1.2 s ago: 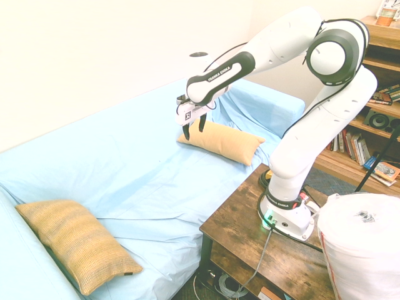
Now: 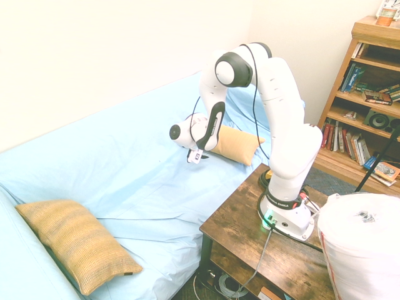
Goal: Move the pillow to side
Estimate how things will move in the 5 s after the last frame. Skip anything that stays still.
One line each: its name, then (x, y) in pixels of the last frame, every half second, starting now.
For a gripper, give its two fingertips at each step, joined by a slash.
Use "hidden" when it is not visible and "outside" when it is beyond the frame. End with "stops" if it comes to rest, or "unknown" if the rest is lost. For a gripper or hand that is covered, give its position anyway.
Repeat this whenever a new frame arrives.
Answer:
small plain yellow pillow: (221, 141) (221, 141) (221, 141) (222, 140) (222, 140) (221, 138) (225, 129) (229, 118) (231, 116) (236, 116) (240, 116)
robot gripper: (209, 157)/(211, 143) (214, 156)/(215, 142) (220, 156)/(221, 141) (221, 153)/(222, 144) (221, 150)/(221, 146) (219, 148)/(220, 145) (223, 134)/(225, 131) (229, 117)/(231, 114) (233, 115)/(236, 113) (238, 114)/(241, 112) (242, 113)/(245, 112)

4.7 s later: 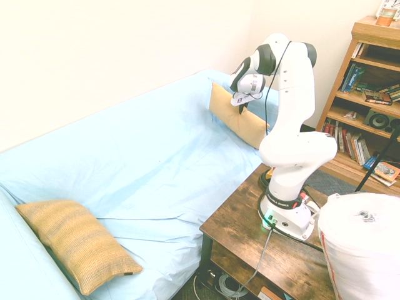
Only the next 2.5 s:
small plain yellow pillow: (238, 116) (241, 116) (245, 114) stops
robot gripper: (240, 114)/(243, 112) (243, 113)/(246, 111) (247, 110)/(254, 107) (252, 106)/(261, 101) (242, 104)/(252, 100) (213, 109)/(224, 106)

